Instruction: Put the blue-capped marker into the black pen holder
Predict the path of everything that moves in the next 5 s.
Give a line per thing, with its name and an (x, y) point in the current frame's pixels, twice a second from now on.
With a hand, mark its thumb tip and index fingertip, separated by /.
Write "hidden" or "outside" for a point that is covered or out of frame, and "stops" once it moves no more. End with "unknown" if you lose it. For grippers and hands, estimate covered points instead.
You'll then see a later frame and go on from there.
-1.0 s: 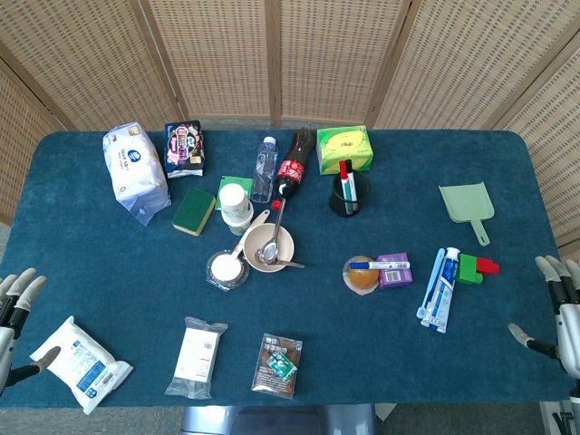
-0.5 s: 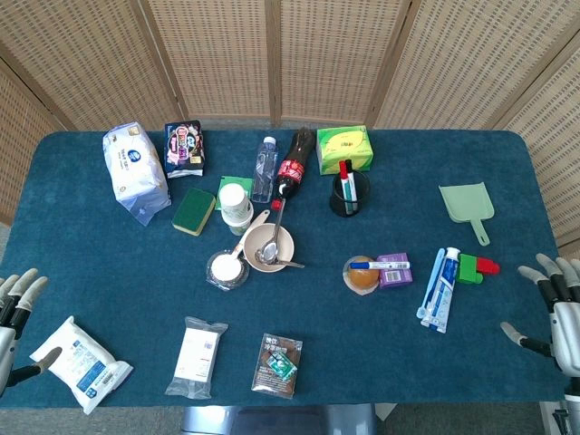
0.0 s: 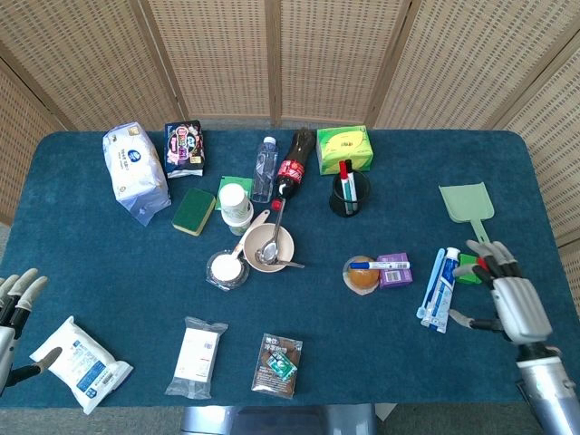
blue-capped marker: (380, 266) (380, 266) (380, 266) (380, 266) (380, 266) (379, 266) (382, 260) (374, 212) (356, 171) (333, 159) (324, 157)
left robot hand: (62, 349)/(47, 278) (60, 347)/(45, 277) (59, 346)/(44, 276) (60, 346)/(45, 275) (62, 346)/(47, 275) (63, 346)/(48, 275) (63, 346)/(49, 275) (60, 346)/(45, 275) (60, 345)/(45, 274) (57, 343)/(40, 271) (55, 339)/(39, 267)
right robot hand: (449, 312)/(454, 274) (403, 291)/(404, 257) (377, 281)/(377, 254) (374, 277)/(375, 255) (378, 273)/(379, 259) (378, 271)/(380, 260) (380, 266)/(383, 256) (369, 217)/(375, 206) (351, 179)/(359, 167) (328, 168)/(337, 159) (320, 166)/(327, 159)

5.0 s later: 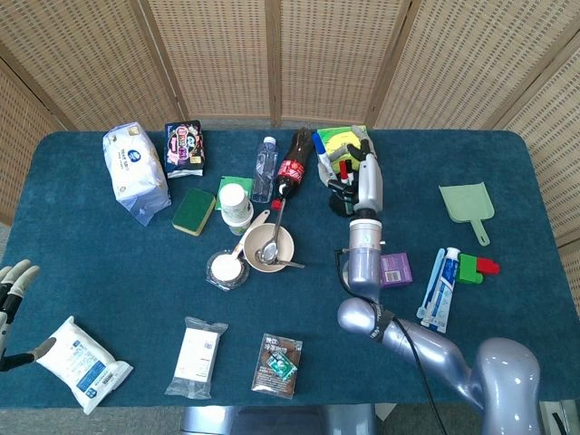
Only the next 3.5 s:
blue-capped marker: (324, 157) (325, 157) (333, 153) (336, 159) (344, 174) (343, 194) stops
right robot hand: (320, 166)/(327, 159) (321, 164)/(328, 158) (328, 159)/(336, 153) (332, 163)/(340, 158) (339, 167)/(346, 151) (351, 160)/(362, 137) (375, 179)/(391, 132) (450, 245)/(463, 194)

